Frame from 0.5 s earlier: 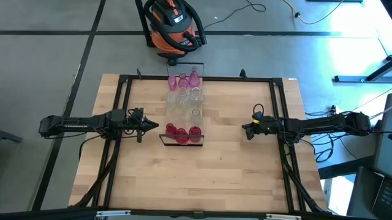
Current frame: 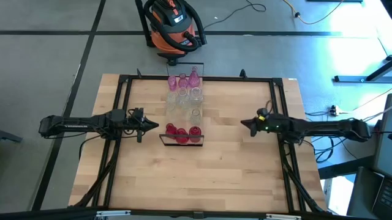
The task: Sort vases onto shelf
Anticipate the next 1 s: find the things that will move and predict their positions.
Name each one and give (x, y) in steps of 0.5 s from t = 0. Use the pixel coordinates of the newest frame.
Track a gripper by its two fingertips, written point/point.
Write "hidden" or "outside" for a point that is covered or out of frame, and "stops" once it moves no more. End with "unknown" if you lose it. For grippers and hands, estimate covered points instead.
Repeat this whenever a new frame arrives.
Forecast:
robot's right gripper: (241, 122)/(241, 122) (246, 114)/(246, 114) (247, 113)/(247, 113)

